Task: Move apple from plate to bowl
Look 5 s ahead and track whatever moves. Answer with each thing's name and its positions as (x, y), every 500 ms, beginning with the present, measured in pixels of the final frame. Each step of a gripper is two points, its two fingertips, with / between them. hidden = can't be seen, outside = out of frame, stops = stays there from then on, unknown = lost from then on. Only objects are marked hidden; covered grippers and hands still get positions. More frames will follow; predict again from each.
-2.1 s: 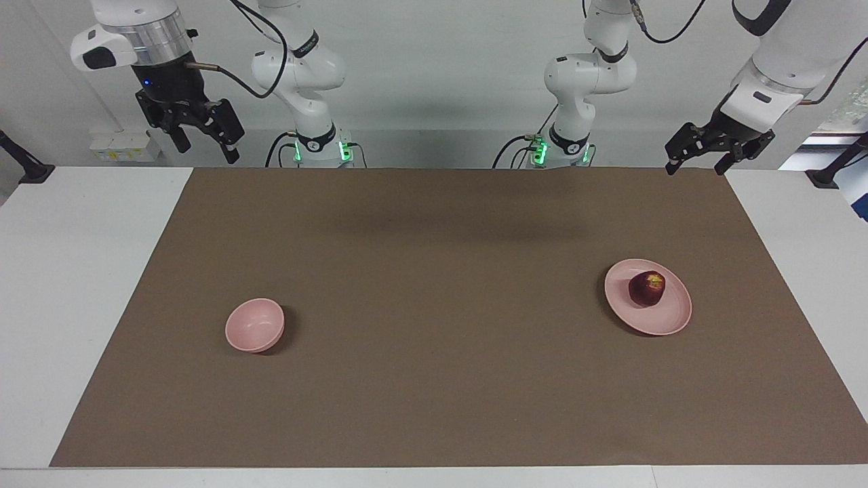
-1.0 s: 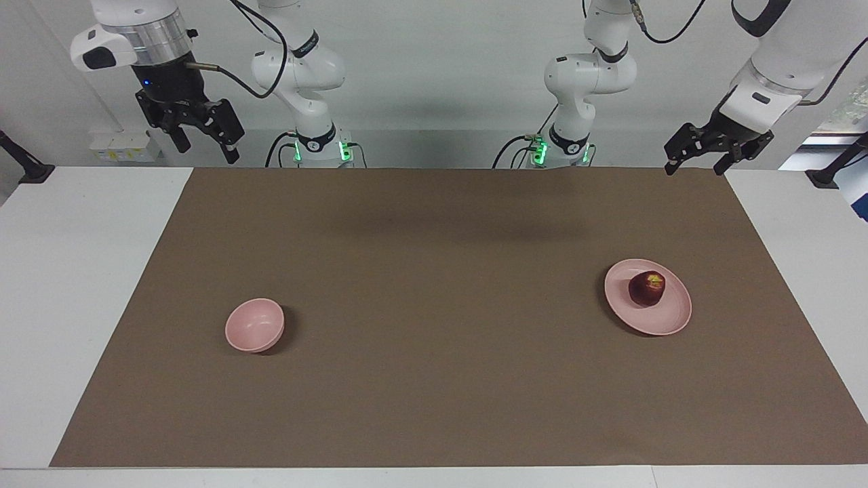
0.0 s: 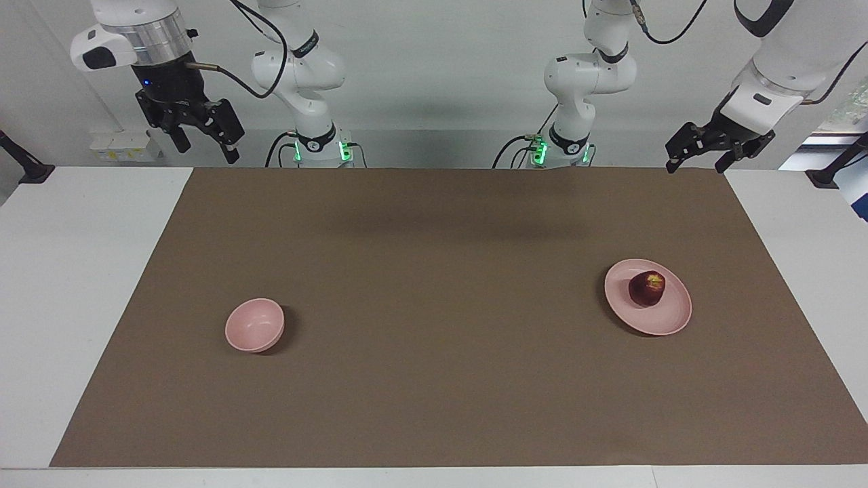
red apple: (647, 287) (647, 287) (647, 287) (647, 287) (647, 288) (649, 288) (646, 284) (638, 279) (624, 277) (577, 268) (507, 243)
robot's left gripper: (670, 180)/(715, 179) (656, 228)/(697, 226) (645, 261)/(682, 260) (635, 289)/(670, 287) (634, 291)/(663, 289) (637, 292)/(666, 289) (631, 285)/(661, 282) (624, 285)/(649, 272) (595, 285)/(615, 268) (545, 276)/(560, 258) (492, 253)/(502, 233)
robot's right gripper: (187, 149)/(233, 160) (187, 149)/(233, 160) (187, 149)/(233, 160) (187, 149)/(233, 160) (187, 149)/(233, 160) (191, 151)/(237, 160) (212, 153)/(256, 158) (249, 172)/(288, 169) (317, 182)/(350, 171) (366, 201)/(392, 185) (413, 219)/(437, 202)

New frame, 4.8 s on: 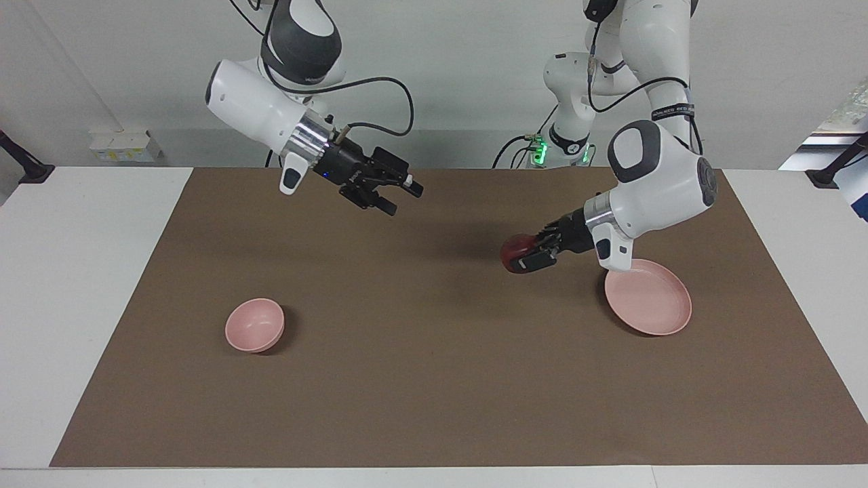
red apple: (519, 253) (486, 227) (457, 206) (446, 199) (444, 201) (442, 202) (440, 205) (436, 209) (400, 224) (294, 257) (241, 287)
robot's left gripper: (515, 265)/(527, 246) (472, 236)/(480, 214) (451, 215)/(456, 192) (439, 212)/(444, 189) (439, 212)/(444, 189) (441, 214)/(445, 190) (441, 215)/(446, 187) (443, 217)/(448, 189) (461, 233)/(471, 208) (489, 250)/(510, 232) (529, 264)/(560, 254)
robot's right gripper: (396, 211)/(420, 194) (431, 225)/(454, 206) (435, 231)/(454, 207) (441, 228)/(458, 205) (441, 224)/(457, 201) (444, 220)/(460, 198) (448, 218)/(463, 197) (432, 228)/(449, 209) (369, 258)/(392, 244) (266, 277)/(299, 273) (220, 294)/(259, 295)

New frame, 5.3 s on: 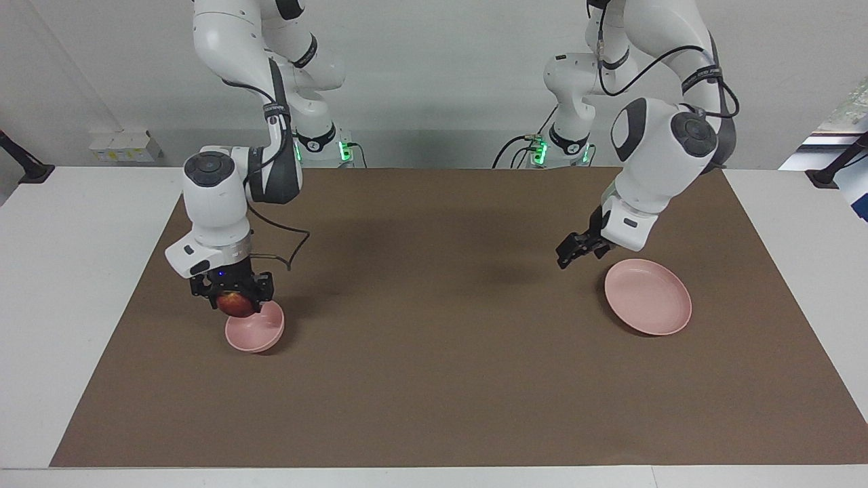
red apple: (237, 301) (240, 304) (244, 315) (242, 318) (243, 320) (251, 324) stops
robot's left gripper: (559, 266)/(592, 256) (617, 239)/(656, 232) (634, 213)/(677, 208) (668, 214)/(707, 206) (678, 210)/(716, 201) (673, 190)/(716, 185) (678, 180)/(722, 177) stops
robot's right gripper: (217, 306)/(256, 309) (229, 316)/(268, 320) (223, 322)/(262, 326) (221, 323)/(258, 328) (225, 322)/(265, 328) (212, 324)/(254, 332) (200, 228)/(244, 236) (186, 167)/(233, 175) (181, 170)/(228, 179) stops

